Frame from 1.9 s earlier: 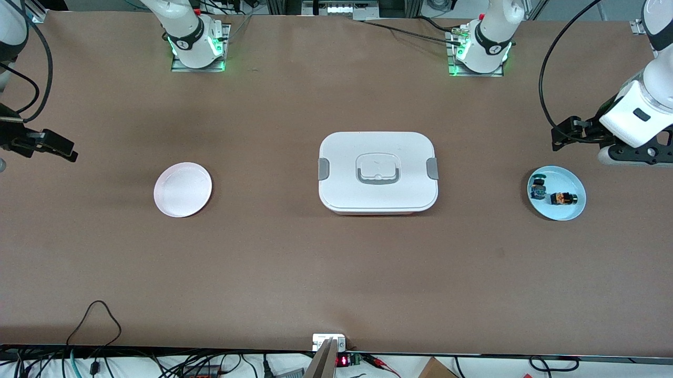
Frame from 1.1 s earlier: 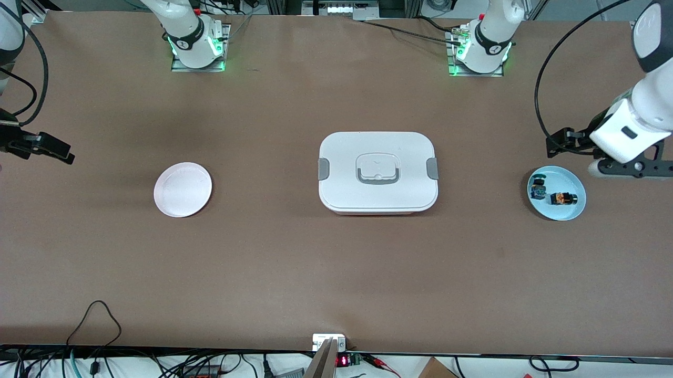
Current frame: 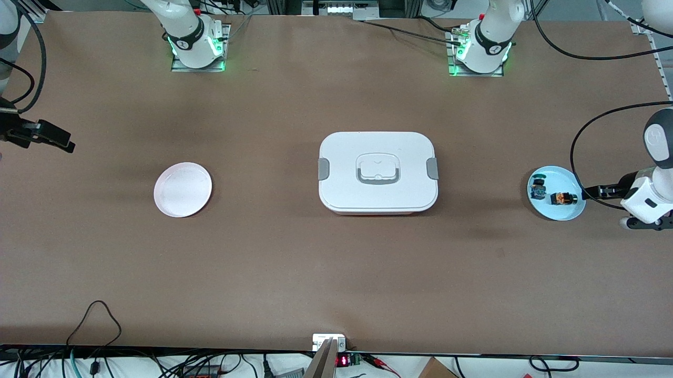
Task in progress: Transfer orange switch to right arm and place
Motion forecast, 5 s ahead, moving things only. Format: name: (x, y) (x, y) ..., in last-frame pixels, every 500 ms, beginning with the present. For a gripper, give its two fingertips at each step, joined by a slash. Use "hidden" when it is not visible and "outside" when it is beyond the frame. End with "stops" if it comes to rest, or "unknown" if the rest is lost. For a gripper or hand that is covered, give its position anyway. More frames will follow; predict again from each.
orange and black switch: (564, 198) (564, 198) (564, 198) (564, 198) (564, 198) (564, 198) (564, 199) (567, 202) (583, 203) (582, 195) (521, 175)
robot's left gripper: (583, 197)/(618, 195) (571, 201)/(603, 201) (555, 199)/(585, 200) (557, 197)/(587, 198) (552, 197)/(581, 198) (551, 199)/(578, 200) (548, 201)/(573, 203) (555, 206)/(576, 208) (577, 210)/(601, 213) (585, 195)/(612, 204) (532, 172)/(556, 186)
robot's right gripper: (30, 142)/(70, 147) (46, 138)/(87, 140) (55, 141)/(97, 141) (53, 139)/(95, 140) (51, 142)/(93, 144) (51, 146)/(91, 149) (52, 147)/(92, 149) (55, 149)/(95, 151) (57, 149)/(96, 151) (57, 148)/(97, 150) (71, 151)/(108, 152)

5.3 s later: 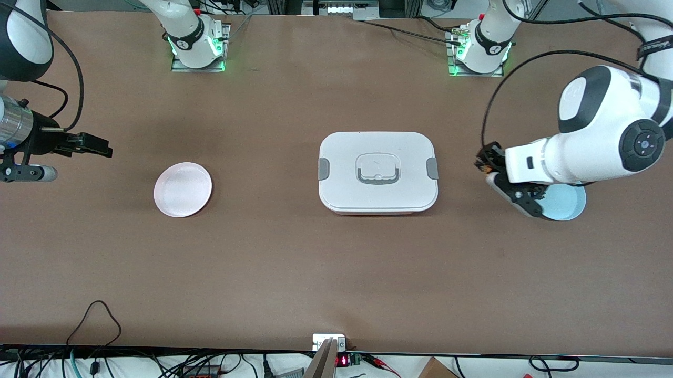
orange and black switch: (486, 164) (423, 155) (366, 146) (306, 141) (280, 135) (277, 134) (277, 136) (278, 138) (273, 133) (269, 131) (268, 130)
robot's left gripper: (475, 162)/(494, 179) (410, 135)/(414, 162) (359, 131)/(357, 163) (295, 121)/(296, 153) (272, 119)/(274, 149) (269, 117)/(271, 148) (270, 121)/(272, 151) (269, 120)/(271, 151) (267, 120)/(270, 151) (260, 114)/(263, 145) (260, 114)/(263, 146)
robot's right gripper: (72, 151)/(108, 152) (75, 151)/(111, 152) (120, 149)/(145, 146) (168, 150)/(173, 147) (200, 155)/(191, 160) (231, 142)/(228, 146) (243, 127)/(239, 129) (251, 124)/(245, 128) (265, 127)/(261, 131) (269, 127)/(265, 131) (271, 125)/(267, 129)

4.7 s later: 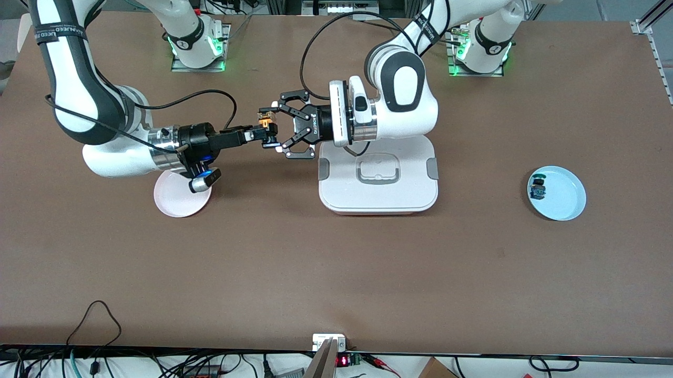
orange and black switch: (268, 130) (267, 130) (265, 127) (259, 129) (251, 134) (241, 136) (222, 138) (196, 148) (174, 164) (156, 179) (165, 182)
robot's left gripper: (260, 114)/(263, 145) (260, 114)/(263, 146) (254, 109)/(257, 141) (262, 112)/(267, 153) (262, 111)/(268, 154) (273, 118)/(279, 161) (308, 129)/(310, 172) (337, 136)/(342, 173) (385, 142)/(396, 175) (416, 146)/(439, 170) (449, 151)/(481, 167)
robot's right gripper: (270, 127)/(266, 131) (271, 120)/(268, 123) (264, 113)/(261, 114) (258, 115)/(255, 116) (257, 115)/(254, 116) (240, 124)/(236, 124) (222, 126)/(222, 123) (185, 142)/(191, 136) (142, 164)/(150, 154) (145, 180)/(151, 169) (160, 184)/(164, 172)

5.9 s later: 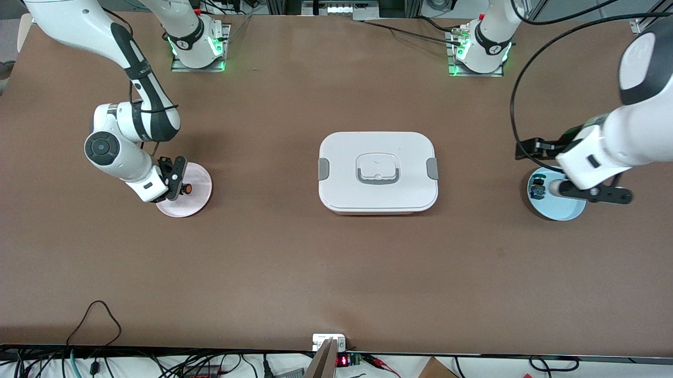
robot's left gripper: (517, 155)/(556, 161) (546, 148)/(586, 150) (554, 141)/(593, 141) (556, 141)/(596, 141) stops
robot's right gripper: (168, 192)/(171, 181) (166, 190)/(169, 179) (165, 193)/(169, 176) (151, 196)/(160, 169) (126, 190)/(144, 161) (111, 169)/(144, 151) (115, 147)/(150, 146) (48, 148)/(87, 153) (14, 143)/(55, 148) (22, 137)/(62, 142) (21, 134)/(61, 139)

